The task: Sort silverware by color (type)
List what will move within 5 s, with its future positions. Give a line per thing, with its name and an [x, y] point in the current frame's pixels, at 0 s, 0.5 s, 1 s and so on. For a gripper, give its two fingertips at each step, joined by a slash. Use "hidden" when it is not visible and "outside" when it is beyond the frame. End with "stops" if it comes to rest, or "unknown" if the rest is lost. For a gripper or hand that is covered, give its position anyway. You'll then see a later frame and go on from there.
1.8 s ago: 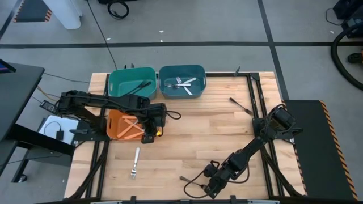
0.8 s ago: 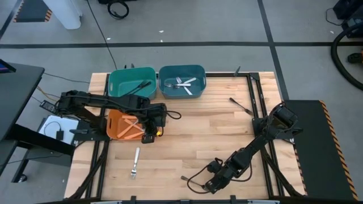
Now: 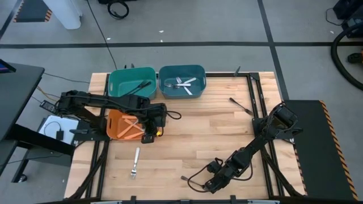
black fork: [195, 182] [195, 182] [195, 182] [195, 182] [195, 183] [194, 181] [193, 169] [191, 158] [199, 125] [199, 82] [188, 67]
robot's left gripper: [157, 132]/[156, 136] [157, 132]/[156, 136] [157, 132]/[156, 136] [157, 132]/[156, 136] [157, 132]/[156, 136] [157, 132]/[156, 136] [157, 131]/[157, 136] [169, 120]/[169, 124] [175, 99]/[175, 103] [184, 71]/[186, 75] [190, 68]/[191, 72]
robot's right gripper: [212, 190]/[215, 189] [212, 189]/[215, 187] [211, 189]/[213, 187] [211, 189]/[213, 188] [212, 190]/[214, 189] [208, 195]/[211, 193] [210, 196]/[211, 196] [208, 177]/[208, 177] [198, 130]/[198, 130] [202, 82]/[202, 82] [192, 84]/[192, 83]

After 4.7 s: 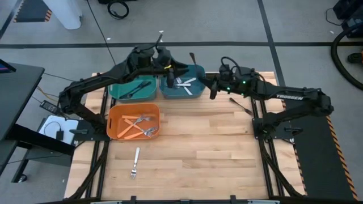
black fork: [196, 66] [183, 69] [171, 71] [158, 74] [149, 79] [140, 85] [135, 88] stops
robot's left gripper: [187, 67]/[189, 71] [190, 68]/[191, 72] [190, 69]/[190, 69] [168, 66]/[168, 66] [138, 79]/[138, 79] [138, 78]/[140, 80] [139, 100]/[141, 102] [132, 117]/[134, 120] [124, 138]/[128, 141] [131, 156]/[135, 157] [136, 164]/[140, 166]
robot's right gripper: [199, 79]/[199, 78] [190, 86]/[190, 86] [191, 83]/[191, 82] [195, 73]/[196, 71] [202, 68]/[204, 67] [203, 70]/[205, 68] [203, 70]/[206, 69] [203, 73]/[205, 72] [196, 87]/[198, 85] [192, 101]/[194, 99] [192, 105]/[194, 102]

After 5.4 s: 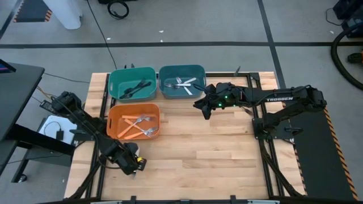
white-handled fork: [136, 163] [136, 163] [135, 162] [136, 161] [142, 155] [158, 131] [169, 109] [173, 94] [178, 79] [182, 70] [195, 77]
robot's left gripper: [135, 166]/[139, 167] [133, 164]/[138, 165] [132, 158]/[136, 158] [132, 157]/[134, 158] [139, 161]/[140, 162] [157, 133]/[159, 134] [176, 100]/[177, 101] [179, 87]/[180, 88] [177, 81]/[178, 83] [174, 73]/[176, 75] [172, 70]/[175, 73]
robot's right gripper: [193, 106]/[195, 103] [193, 107]/[195, 105] [193, 107]/[195, 105] [194, 108]/[196, 106] [195, 111]/[196, 108] [191, 112]/[191, 109] [185, 97]/[187, 94] [182, 82]/[184, 80] [180, 75]/[181, 74] [186, 63]/[187, 63] [193, 72]/[193, 71]

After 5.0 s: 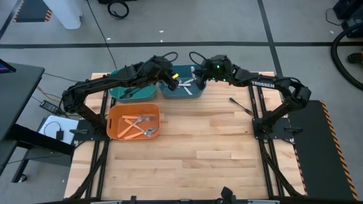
white-handled fork: [195, 77] [193, 82] [192, 83] [191, 84] stops
black fork: [241, 107] [241, 107] [241, 107] [241, 107] [241, 107] [241, 107] [241, 107] [234, 105] [209, 79] [196, 60] [191, 62]
robot's left gripper: [172, 70]/[175, 73] [172, 70]/[175, 73] [167, 69]/[170, 72] [168, 67]/[171, 70] [168, 67]/[171, 70] [168, 68]/[171, 71] [168, 68]/[171, 71] [168, 68]/[171, 71] [173, 69]/[176, 71] [181, 65]/[184, 67] [184, 67]/[186, 70]
robot's right gripper: [193, 72]/[193, 71] [191, 76]/[193, 73] [202, 66]/[205, 63] [233, 94]/[236, 91] [236, 108]/[239, 106] [237, 107]/[240, 104] [237, 107]/[238, 105] [235, 105]/[235, 105] [204, 73]/[204, 73] [194, 58]/[194, 58] [189, 62]/[189, 62]

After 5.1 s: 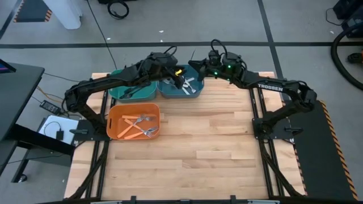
black fork: [190, 62] [189, 63] [178, 68] [144, 85] [133, 88] stops
robot's left gripper: [184, 67]/[187, 70] [188, 70]/[190, 71] [181, 68]/[181, 68] [141, 78]/[142, 78] [133, 82]/[135, 83] [130, 61]/[132, 62] [104, 66]/[106, 67] [115, 79]/[117, 80] [128, 87]/[129, 88] [132, 91]/[133, 92] [132, 92]/[133, 93]
robot's right gripper: [189, 62]/[189, 62] [188, 64]/[188, 63] [188, 64]/[190, 62] [194, 59]/[196, 57] [194, 58]/[196, 56] [217, 52]/[218, 49] [241, 61]/[243, 58] [231, 82]/[232, 79] [226, 90]/[227, 88] [225, 95]/[226, 93] [225, 95]/[226, 93]

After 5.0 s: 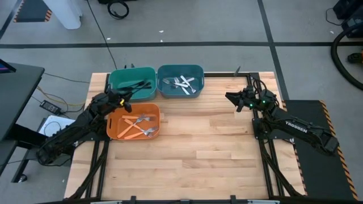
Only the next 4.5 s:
robot's right gripper: [225, 95]/[226, 93] [225, 95]/[226, 93] [229, 93]/[229, 90] [232, 91]/[232, 89] [235, 91]/[235, 88] stops

